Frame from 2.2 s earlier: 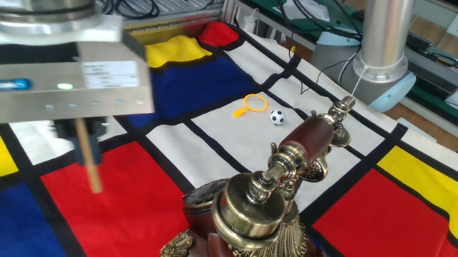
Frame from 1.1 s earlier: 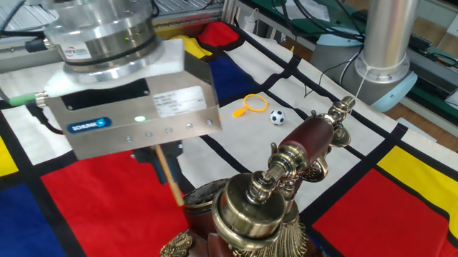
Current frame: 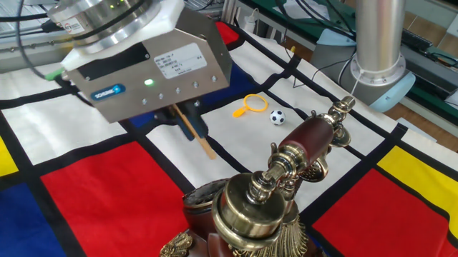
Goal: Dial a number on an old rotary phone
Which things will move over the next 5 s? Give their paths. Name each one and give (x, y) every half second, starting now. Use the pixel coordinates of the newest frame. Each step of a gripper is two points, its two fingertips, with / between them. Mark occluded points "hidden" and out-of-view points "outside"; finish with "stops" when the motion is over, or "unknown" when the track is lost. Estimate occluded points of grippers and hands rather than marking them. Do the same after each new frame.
wooden stick: (194, 131) (176, 143) (140, 159) (85, 175) (77, 174) (73, 172) (104, 164) (152, 153) (183, 149) (203, 148) (206, 148)
gripper: (204, 130)/(199, 131) (198, 134)/(193, 135) (122, 169)/(117, 169) (88, 177)/(82, 176) (82, 175)/(77, 174) (68, 176)/(62, 174) (110, 164)/(104, 163) (161, 154)/(156, 154) (197, 148)/(191, 148) (210, 149)/(205, 149) (214, 150)/(209, 151)

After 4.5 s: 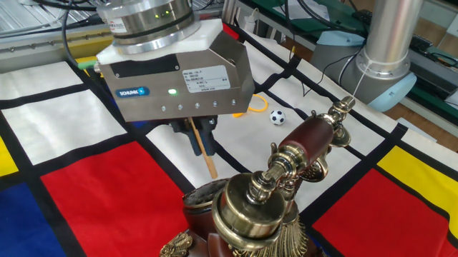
wooden stick: (203, 148) (206, 148) (209, 147) (209, 151) (196, 168) (185, 171) (179, 162) (173, 154) (185, 145) (200, 144) (207, 147)
gripper: (210, 149)/(205, 149) (214, 150)/(209, 151) (218, 147)/(213, 147) (218, 149)/(213, 149) (205, 166)/(201, 166) (176, 171)/(172, 171) (164, 162)/(160, 161) (166, 153)/(162, 152) (190, 143)/(185, 142) (207, 141)/(203, 140) (216, 144)/(212, 144)

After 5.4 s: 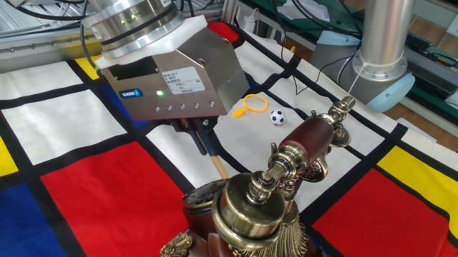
wooden stick: (210, 152) (203, 156) (194, 161) (187, 164) (176, 164) (168, 161) (162, 155) (165, 157) (199, 162) (204, 158) (210, 153)
gripper: (217, 147)/(213, 147) (210, 154)/(206, 154) (200, 159)/(196, 159) (191, 162)/(187, 161) (182, 161)/(178, 161) (171, 158)/(166, 157) (166, 153)/(162, 152) (173, 156)/(169, 155) (207, 158)/(202, 157) (223, 153)/(218, 153) (219, 148)/(215, 148)

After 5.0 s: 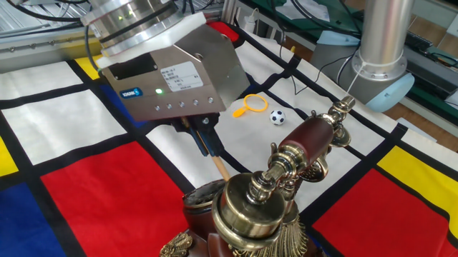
wooden stick: (210, 153) (208, 155) (204, 163) (202, 162) (201, 161) (204, 162) (206, 164) stops
gripper: (219, 148)/(215, 149) (216, 151)/(212, 151) (212, 159)/(208, 159) (211, 158)/(207, 158) (210, 156)/(206, 156) (213, 158)/(210, 158) (215, 160)/(211, 160) (218, 159)/(214, 158) stops

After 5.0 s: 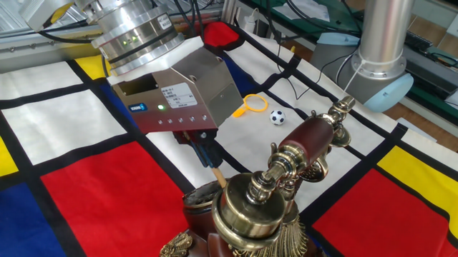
wooden stick: (210, 163) (210, 165) (210, 166) (206, 169) (203, 170) (201, 171) (196, 173) (193, 171) (190, 157) (199, 155) (215, 154)
gripper: (220, 161)/(216, 161) (220, 163)/(217, 163) (220, 165)/(216, 164) (216, 169)/(212, 169) (210, 171)/(206, 171) (208, 171)/(204, 171) (204, 173)/(200, 172) (196, 156)/(192, 156) (194, 148)/(190, 148) (208, 150)/(205, 150) (228, 145)/(224, 146)

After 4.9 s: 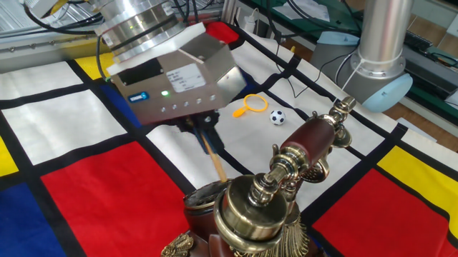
wooden stick: (213, 155) (226, 151) (218, 146) (210, 144) (203, 142) (195, 139) (203, 146) (209, 166) (211, 165) (213, 164) (215, 163)
gripper: (223, 147)/(219, 147) (238, 142)/(234, 143) (227, 142)/(223, 143) (218, 142)/(213, 143) (201, 142)/(196, 143) (195, 134)/(190, 134) (212, 141)/(207, 142) (216, 159)/(211, 159) (219, 163)/(214, 163) (221, 153)/(216, 154) (222, 154)/(218, 154)

